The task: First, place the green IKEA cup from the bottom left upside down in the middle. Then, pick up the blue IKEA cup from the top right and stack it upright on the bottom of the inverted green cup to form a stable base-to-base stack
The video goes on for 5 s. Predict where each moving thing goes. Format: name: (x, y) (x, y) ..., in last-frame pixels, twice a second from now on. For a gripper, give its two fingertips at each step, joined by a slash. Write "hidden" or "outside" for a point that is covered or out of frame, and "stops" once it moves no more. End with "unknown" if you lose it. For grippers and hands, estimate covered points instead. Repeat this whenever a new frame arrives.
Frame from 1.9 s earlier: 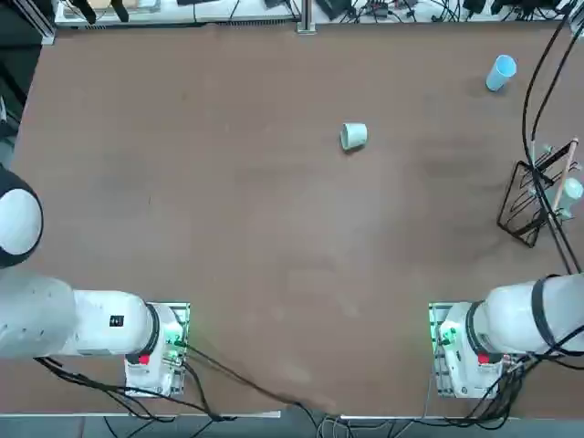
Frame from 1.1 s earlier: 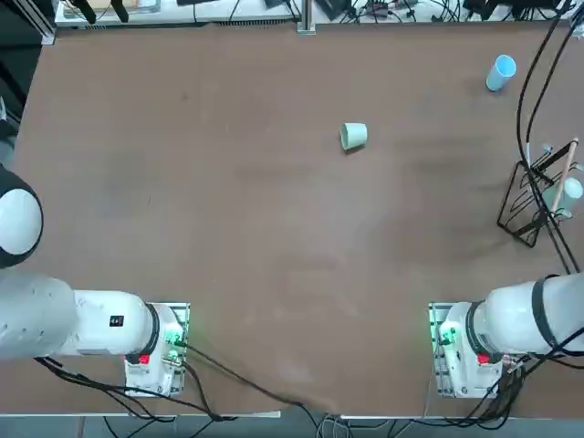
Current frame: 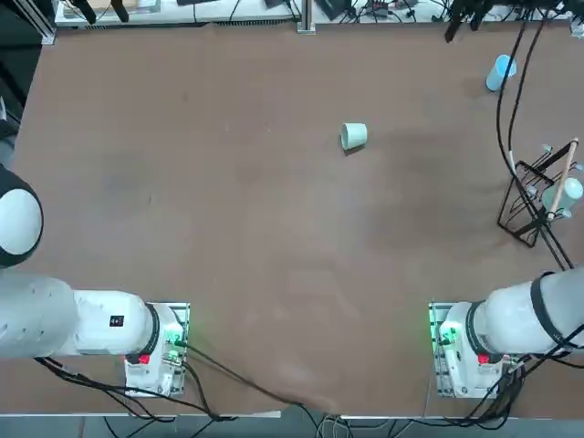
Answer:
right gripper: (448, 41)/(474, 29) (437, 56)/(454, 40) (426, 71)/(434, 51) (412, 89)/(414, 66) (395, 103)/(390, 78) (381, 115)/(372, 92) (373, 124)/(365, 101) (372, 135)/(365, 113) (370, 141)/(363, 117) (367, 141)/(361, 117) (364, 142)/(358, 118)

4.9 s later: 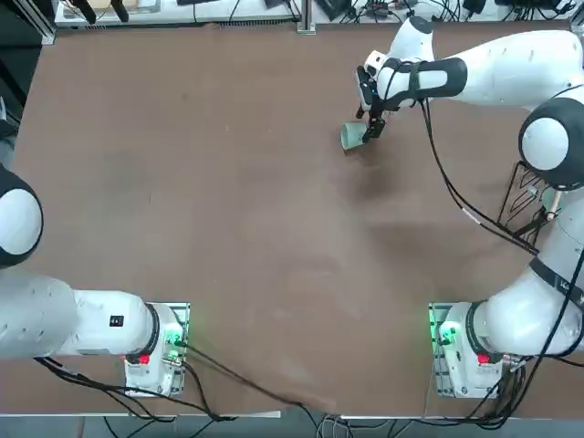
green cup: (354, 136) (354, 136) (354, 136) (354, 136) (366, 118) (404, 94) (444, 84) (462, 101) (458, 126) (454, 143) (454, 152)
right gripper: (364, 141)/(359, 118) (362, 144)/(357, 120) (361, 145)/(356, 122) (361, 147)/(356, 123) (372, 130)/(367, 106) (412, 105)/(405, 82) (453, 95)/(447, 74) (467, 112)/(462, 92) (458, 137)/(455, 117) (454, 152)/(453, 133) (453, 161)/(454, 141)

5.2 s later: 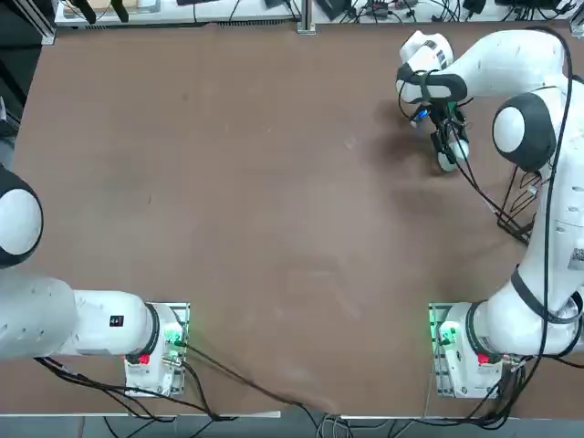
blue cup: hidden hidden (501, 72) (501, 72) (501, 72) (501, 72) (501, 72) (501, 72) (502, 71) (504, 66) (506, 53)
right gripper: (453, 163)/(455, 143) (456, 139)/(464, 119) (461, 113)/(475, 93) (473, 78)/(489, 59) (490, 64)/(505, 45) (497, 71)/(511, 52) (494, 81)/(508, 63) (493, 86)/(506, 67) (497, 84)/(506, 69) (497, 77)/(507, 63) (498, 60)/(508, 48)

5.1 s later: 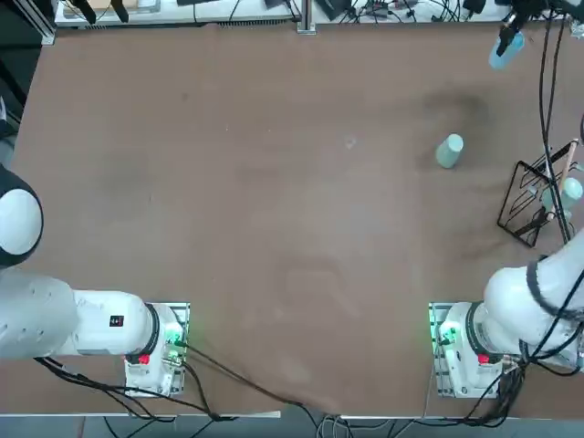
blue cup: (506, 49) (494, 56) (487, 61) (481, 66) (477, 74) (474, 84) (471, 95) (470, 109) (467, 119) (465, 124) (464, 127)
right gripper: (498, 56)/(508, 44) (484, 60)/(495, 48) (477, 66)/(488, 54) (470, 71)/(481, 59) (466, 79)/(476, 68) (462, 90)/(473, 78) (459, 100)/(470, 89) (458, 114)/(469, 103) (456, 123)/(467, 113) (454, 127)/(465, 117) (453, 130)/(464, 121)

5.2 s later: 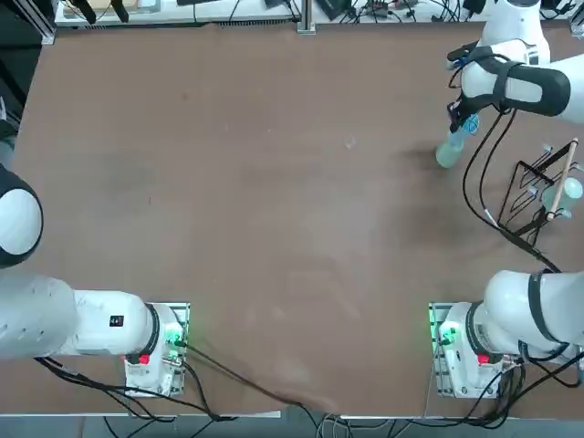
right gripper: (453, 131)/(464, 122) (453, 133)/(464, 123) (454, 134)/(464, 124) (454, 135)/(464, 126) (451, 136)/(465, 128) (449, 136)/(467, 127) (449, 135)/(469, 125) (454, 124)/(475, 115) (462, 96)/(488, 86) (472, 62)/(501, 55) (478, 30)/(507, 26)

